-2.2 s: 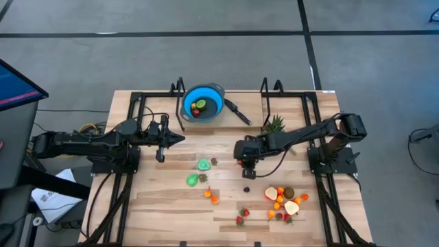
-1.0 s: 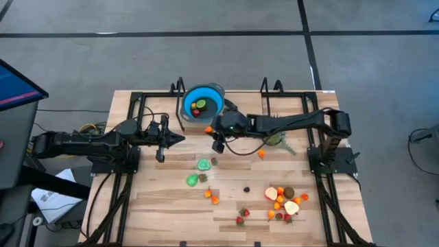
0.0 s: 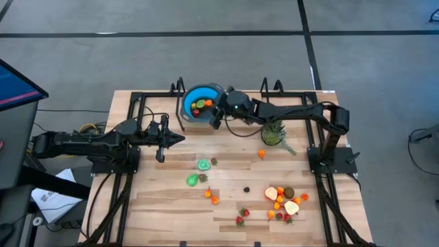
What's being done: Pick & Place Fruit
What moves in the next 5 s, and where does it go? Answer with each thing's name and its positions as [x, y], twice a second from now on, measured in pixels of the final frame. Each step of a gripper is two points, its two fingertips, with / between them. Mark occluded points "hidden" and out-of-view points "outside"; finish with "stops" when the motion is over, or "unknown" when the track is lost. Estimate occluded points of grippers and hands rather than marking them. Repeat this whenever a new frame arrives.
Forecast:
robot's right gripper: [206, 105]/[209, 101] [211, 96]/[214, 92] [208, 102]/[209, 98] [207, 103]/[210, 97] [208, 105]/[211, 98] [208, 113]/[208, 113] [225, 132]/[225, 132] [249, 145]/[249, 144] [262, 158]/[262, 158] [267, 163]/[268, 163] [261, 160]/[271, 156]

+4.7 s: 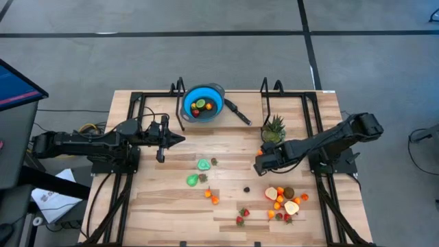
robot's right gripper: [266, 163]/[269, 161] [257, 158]/[268, 153] stops

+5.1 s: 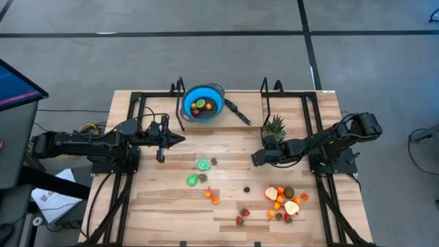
yellow-orange small fruit: hidden hidden hidden hidden [232, 131] [225, 109] [213, 103] [205, 103] [202, 103] [201, 105] [203, 113]
robot's right gripper: [256, 155]/[266, 151] [258, 154]/[264, 152] [259, 153]/[263, 152] [249, 154]/[252, 152] [229, 132]/[232, 129] [222, 106]/[225, 103] [212, 104]/[215, 101] [203, 99]/[206, 96] [203, 102]/[206, 99] [204, 104]/[211, 97] [216, 116]/[217, 112]

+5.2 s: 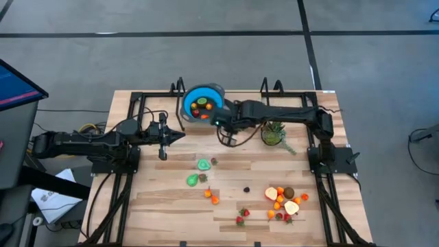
robot's right gripper: [230, 126]/[230, 126] [233, 149]/[233, 149] [249, 165]/[249, 165] [250, 177]/[250, 174] [248, 193]/[246, 182] [246, 194]/[245, 184] [246, 195]/[245, 185] [247, 196]/[247, 186] [247, 195]/[247, 188] stops

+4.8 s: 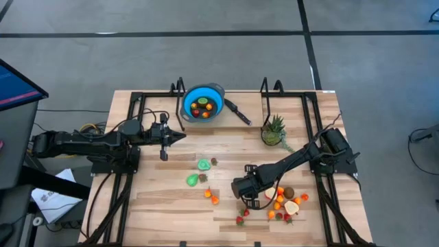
dark blackberry: hidden hidden hidden [207, 120] [209, 109] [210, 102] [205, 110] stops
robot's right gripper: [247, 193]/[247, 189] [243, 189]/[243, 185] [224, 166]/[225, 162] [207, 131]/[209, 127] [210, 105]/[212, 102] [210, 105]/[212, 102] [208, 106]/[212, 100] [211, 115]/[212, 112] [209, 130]/[209, 130] [217, 139]/[217, 139] [231, 136]/[231, 136]

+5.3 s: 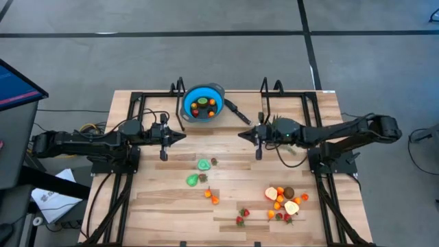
robot's right gripper: [239, 135]/[239, 135] [253, 132]/[253, 132] [255, 143]/[255, 143] [255, 143]/[255, 143] [256, 142]/[256, 142] [257, 151]/[257, 150] [257, 152]/[257, 152] [257, 167]/[257, 167] [269, 181]/[269, 181] [275, 186]/[275, 184] [272, 198]/[277, 183]

